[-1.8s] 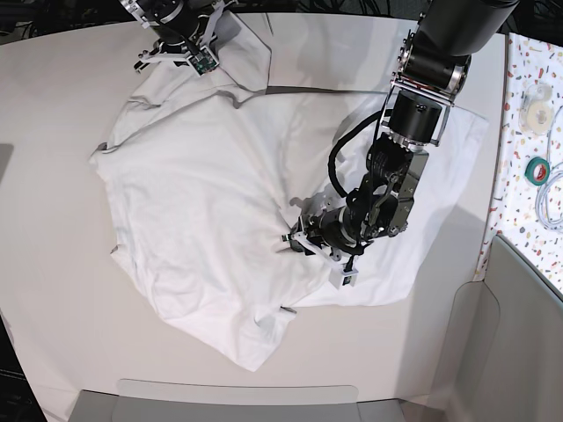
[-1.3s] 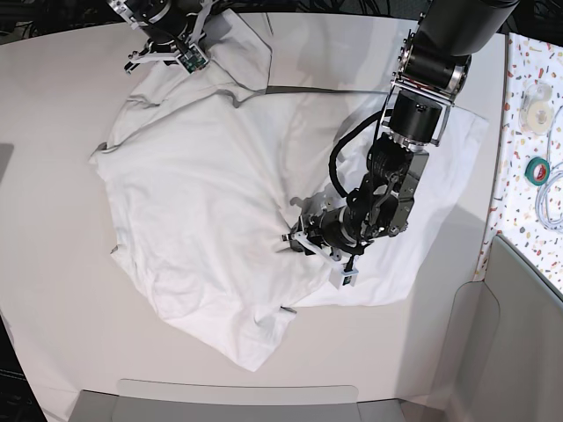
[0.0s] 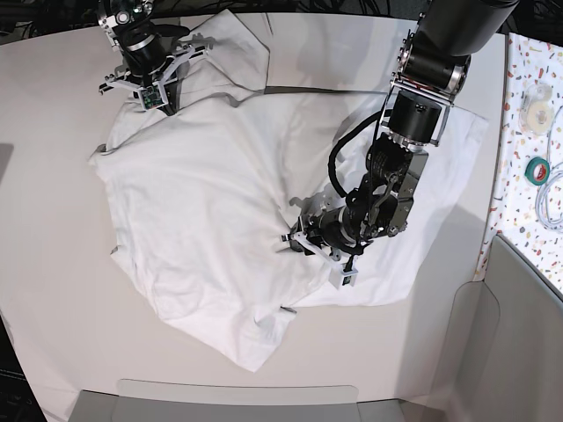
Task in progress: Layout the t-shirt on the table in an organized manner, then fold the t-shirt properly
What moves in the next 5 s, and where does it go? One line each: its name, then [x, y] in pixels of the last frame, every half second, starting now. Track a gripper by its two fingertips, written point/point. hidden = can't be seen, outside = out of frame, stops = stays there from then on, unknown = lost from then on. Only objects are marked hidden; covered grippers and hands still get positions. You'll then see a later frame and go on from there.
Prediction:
white t-shirt: [268, 193] [258, 190] [251, 189] [248, 189] [248, 189] [247, 187] [249, 178] [244, 173] stops
robot's left gripper: [301, 246]/[294, 248] [305, 246]/[297, 247] [296, 245]/[288, 245] [280, 282]/[271, 281] [355, 300]/[345, 300] [373, 295]/[364, 295] [416, 276]/[408, 277] [429, 291]/[415, 294] [370, 282]/[354, 280] [442, 196]/[435, 196] [426, 160]/[419, 160]
robot's right gripper: [171, 105]/[171, 105] [130, 82]/[130, 82] [89, 85]/[89, 85] [89, 160]/[89, 160] [147, 259]/[147, 259] [167, 219]/[167, 219] [136, 192]/[136, 192] [118, 181]/[118, 181] [150, 283]/[149, 283] [197, 289]/[197, 289] [194, 275]/[194, 275]

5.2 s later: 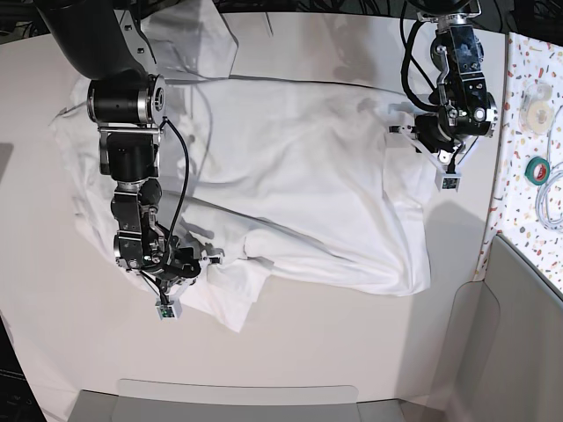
white t-shirt: [242, 172] [241, 173] [241, 173] [241, 173] [238, 176] [238, 176] [235, 176] [225, 178] stops
robot's left gripper: [427, 154]/[420, 155] [430, 135]/[423, 135] [430, 134]/[423, 134] [430, 134]/[423, 133] [430, 134]/[423, 134] [429, 129]/[422, 129] [429, 129]/[422, 129] [429, 128]/[422, 128] [425, 131]/[418, 131] [435, 160]/[419, 160] [449, 192]/[428, 193]
robot's right gripper: [193, 269]/[193, 269] [149, 274]/[149, 274] [149, 301]/[149, 301] [183, 271]/[183, 271] [150, 278]/[150, 278] [152, 297]/[152, 297] [180, 265]/[180, 265] [133, 274]/[132, 274] [134, 322]/[134, 322] [121, 315]/[121, 315] [86, 247]/[83, 245]

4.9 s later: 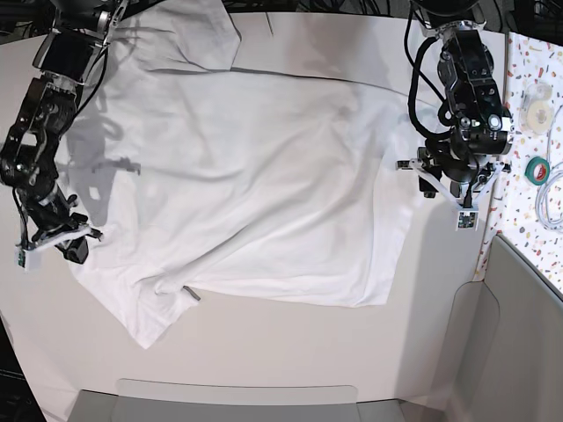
robot's left gripper: [448, 194]/[427, 194] [468, 180]/[447, 182] [493, 155]/[476, 161] [510, 135]/[494, 143] [518, 128]/[503, 136] [521, 128]/[507, 136] [516, 126]/[503, 135] [516, 126]/[502, 135] [503, 120]/[490, 129] [499, 114]/[486, 124] [493, 118]/[481, 126]
robot's right gripper: [90, 256]/[90, 256] [64, 189]/[60, 186] [58, 151]/[54, 148] [69, 135]/[66, 131] [81, 128]/[77, 124] [81, 124]/[78, 120] [79, 114]/[76, 110] [68, 83]/[66, 78] [96, 56]/[93, 53] [101, 60]/[92, 53] [96, 53]/[91, 45]

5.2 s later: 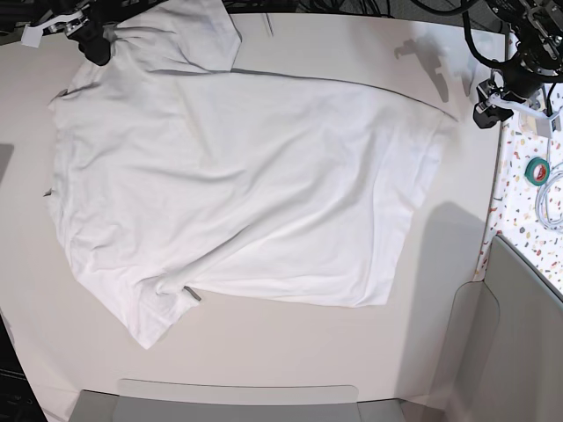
white t-shirt: [225, 178] [225, 178] [226, 178] [226, 178] [226, 178] [225, 174] [224, 164] [224, 160] [224, 160] [223, 158] [222, 172]
robot's left gripper: [494, 117]/[481, 126] [496, 126]/[484, 134] [468, 109]/[457, 124] [456, 114]/[452, 131] [445, 118]/[441, 134] [429, 120]/[428, 121] [437, 117]/[437, 118] [461, 125]/[461, 125] [462, 124]/[462, 124] [460, 130]/[460, 130] [456, 118]/[455, 118]
robot's right gripper: [110, 56]/[105, 47] [126, 41]/[121, 33] [140, 33]/[139, 32] [140, 34]/[139, 33] [139, 34]/[139, 33] [138, 33]/[137, 33] [94, 29]/[93, 28] [88, 34]/[87, 34] [86, 36]/[85, 36] [70, 34]/[69, 34] [65, 55]/[64, 55]

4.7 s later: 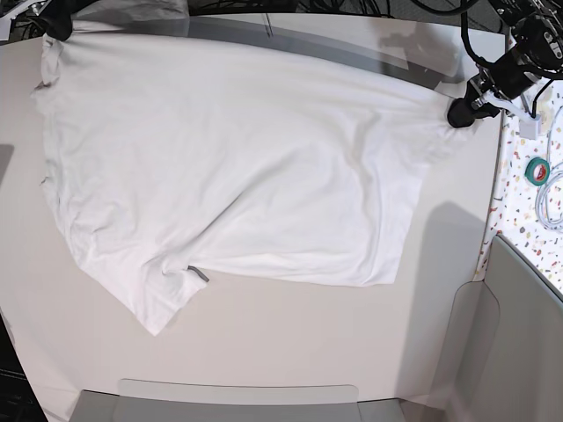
white t-shirt: [223, 157] [222, 182] [220, 186] [223, 189] [225, 185] [227, 182] [220, 186] [214, 187] stops
robot's left gripper: [457, 118]/[456, 119] [458, 139]/[457, 139] [446, 133]/[446, 133] [465, 159]/[465, 159] [464, 125]/[463, 126] [458, 113]/[457, 113] [419, 150]/[419, 151] [438, 172]/[438, 173] [442, 170]/[442, 177] [444, 171]/[445, 182] [468, 180]/[470, 191]
robot's right gripper: [70, 34]/[68, 34] [63, 98]/[61, 98] [94, 126]/[93, 125] [97, 126]/[96, 125] [97, 126]/[96, 125] [99, 126]/[98, 126] [99, 127]/[98, 126] [90, 121]/[88, 121] [88, 120]/[86, 119] [94, 140]/[80, 130] [83, 151]/[70, 144]

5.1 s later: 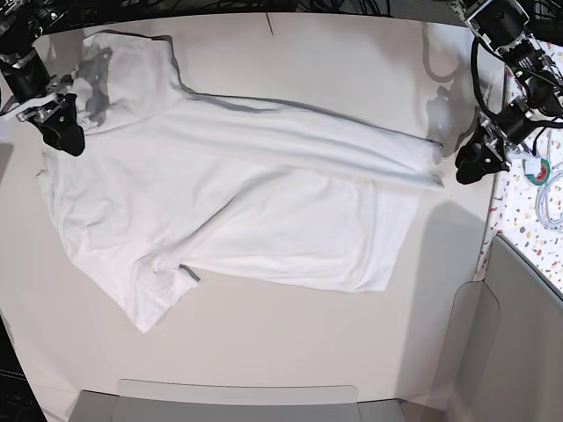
white t-shirt: [211, 186] [211, 186] [211, 186] [211, 186] [211, 186] [213, 187] [218, 195] [219, 197] stops
robot's left gripper: [468, 175]/[470, 187] [462, 149]/[463, 161] [461, 142]/[463, 154] [462, 142]/[463, 154] [462, 143]/[463, 155] [461, 143]/[462, 155] [460, 143]/[461, 155] [454, 142]/[456, 154] [450, 140]/[452, 152] [448, 141]/[450, 152] [456, 189]/[452, 189]
robot's right gripper: [84, 149]/[71, 143] [95, 98]/[77, 97] [74, 55]/[65, 46] [94, 66]/[82, 57] [112, 68]/[98, 60] [124, 64]/[123, 64] [146, 153]/[146, 153] [159, 181]/[154, 176] [154, 221]/[151, 215] [137, 248]/[132, 242] [48, 183]/[48, 183]

